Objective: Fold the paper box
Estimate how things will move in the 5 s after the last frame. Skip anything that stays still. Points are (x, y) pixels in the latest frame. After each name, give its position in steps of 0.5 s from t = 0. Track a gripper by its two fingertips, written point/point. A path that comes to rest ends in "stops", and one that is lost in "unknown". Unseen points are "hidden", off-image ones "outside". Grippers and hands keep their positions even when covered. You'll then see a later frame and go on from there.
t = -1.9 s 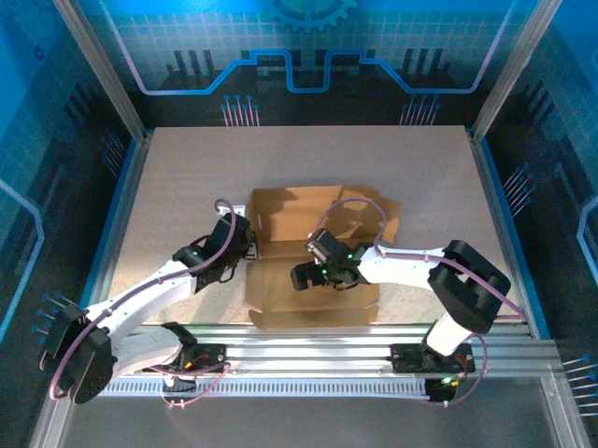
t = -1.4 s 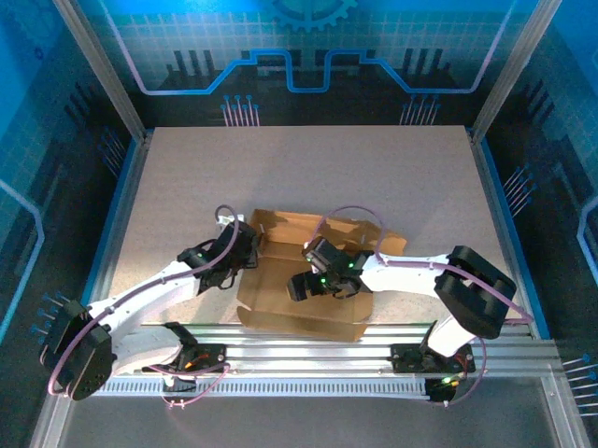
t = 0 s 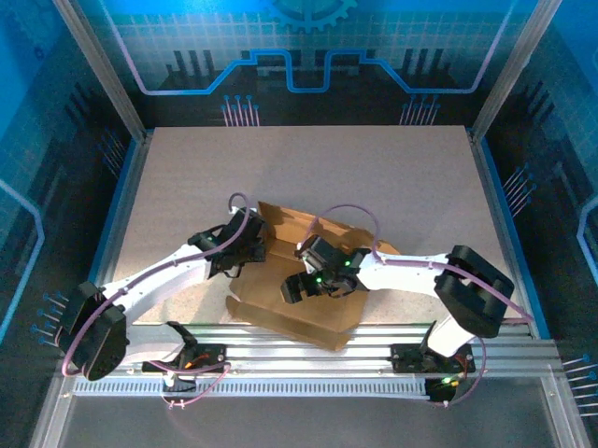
robot's right gripper: (288, 293)/(314, 284) (282, 266)/(305, 256) (290, 214)/(311, 203) (276, 193)/(299, 190) (265, 191)/(287, 189) (258, 203)/(279, 199) (260, 208)/(281, 204) (261, 208)/(281, 202) (257, 211)/(278, 201) stops

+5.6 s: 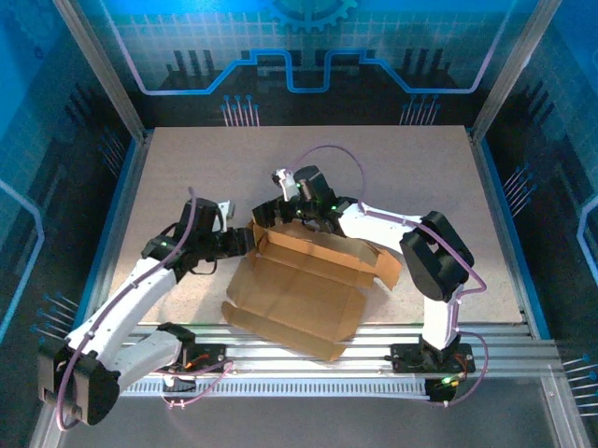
robot's left gripper: (240, 242)/(253, 240) (222, 235)/(236, 230) (229, 244)/(244, 239) (243, 238)/(259, 236) (249, 236)/(265, 236) (254, 244)/(271, 246) (259, 243)/(274, 245) (261, 236)/(276, 238) (263, 227)/(282, 231) (275, 217)/(294, 224) (282, 217)/(294, 223)
robot's right gripper: (255, 213)/(277, 201) (255, 214)/(277, 202) (255, 215)/(277, 203) (258, 214)/(278, 205) (262, 215)/(279, 210) (262, 216)/(278, 211) (267, 214)/(280, 212) (267, 212)/(277, 212) (276, 205)/(286, 207) (280, 203)/(288, 207) (281, 203)/(289, 207)

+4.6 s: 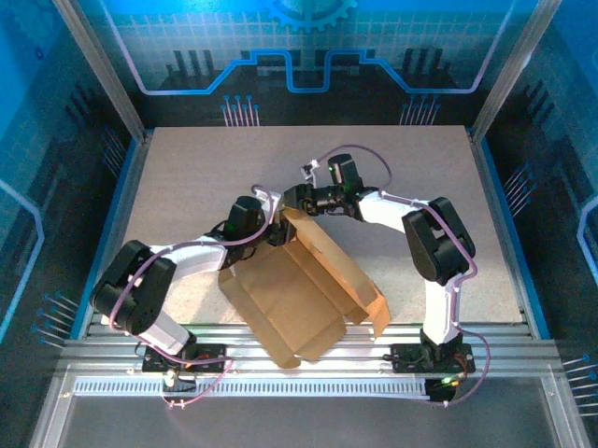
brown cardboard box: (301, 285) (301, 285) (301, 285) (302, 285) (302, 283) (300, 281) (304, 262) (303, 255) stops
robot's left gripper: (278, 217)/(294, 224) (282, 218)/(294, 222) (284, 218)/(293, 221) (281, 215)/(291, 219) (279, 216)/(290, 220) (266, 218)/(277, 220) (249, 218)/(257, 217) (238, 221)/(249, 218) (229, 233)/(262, 228) (262, 264)/(292, 260) (273, 272)/(300, 264)
robot's right gripper: (280, 204)/(288, 207) (281, 203)/(289, 207) (281, 202)/(290, 207) (281, 202)/(290, 207) (282, 201)/(294, 208) (303, 177)/(319, 185) (333, 188)/(356, 190) (349, 199)/(375, 200) (349, 220)/(372, 223) (343, 232)/(365, 238) (340, 226)/(363, 234)

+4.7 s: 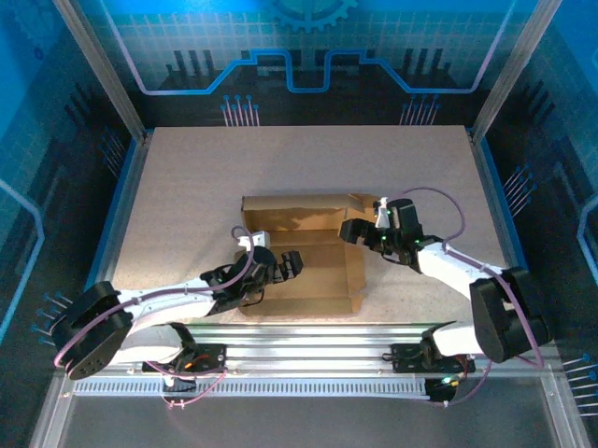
robot's left gripper: (269, 264)/(297, 258) (275, 277)/(301, 267) (278, 276)/(305, 265) stops
robot's right gripper: (342, 230)/(364, 237) (340, 226)/(363, 234) (341, 224)/(364, 233) (340, 224)/(363, 233) (332, 223)/(355, 229) (325, 219)/(347, 223) (324, 219)/(339, 224) (337, 216)/(357, 218) (328, 191)/(350, 192) (329, 200)/(347, 200) (351, 169)/(373, 166)

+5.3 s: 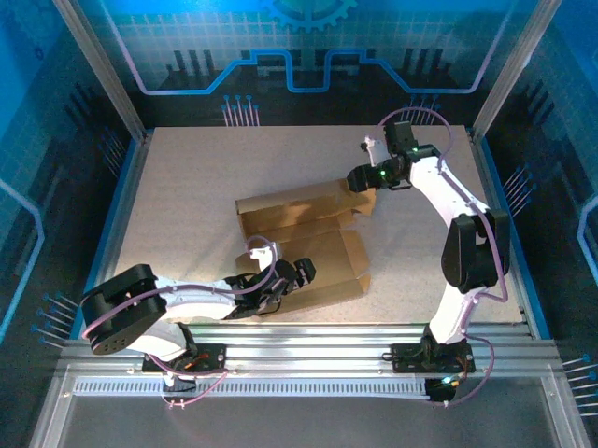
brown cardboard box: (303, 246) (303, 246) (303, 245) (304, 244) (305, 242) (307, 242) (307, 245) (306, 249) (306, 256) (305, 263) (305, 268)
robot's left gripper: (281, 276)/(308, 266) (282, 276)/(308, 267) (284, 276)/(310, 266) (286, 275)/(312, 266) (288, 274)/(314, 265) (288, 274)/(315, 265) (289, 275)/(315, 266) (291, 276)/(317, 269) (288, 226)/(313, 221) (277, 207)/(302, 201) (291, 192)/(314, 188)
robot's right gripper: (351, 185)/(370, 181) (360, 199)/(364, 199) (357, 204)/(358, 204) (355, 206)/(356, 205) (355, 200)/(356, 200) (357, 198)/(358, 198) (349, 208)/(350, 208) (347, 214)/(348, 214) (343, 213)/(344, 213) (331, 214)/(332, 213) (329, 215)/(331, 214)

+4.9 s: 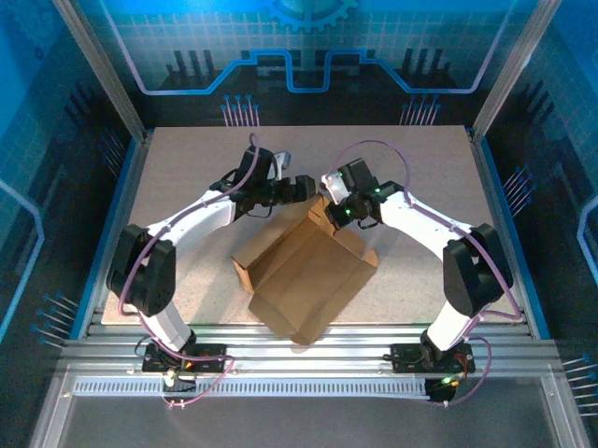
robot's left gripper: (290, 194)/(314, 189) (297, 191)/(319, 187) (298, 191)/(319, 187) (299, 192)/(320, 187) (300, 192)/(321, 188) (303, 191)/(322, 187) (307, 191)/(325, 187) stops
robot's right gripper: (329, 215)/(331, 214) (329, 215)/(331, 214) (326, 214)/(332, 211) (330, 197)/(355, 187) (343, 210)/(363, 201) (332, 214)/(348, 204) (320, 215)/(331, 206) (317, 210)/(324, 204) (316, 204)/(320, 201) (317, 201)/(320, 200) (314, 207)/(323, 203)

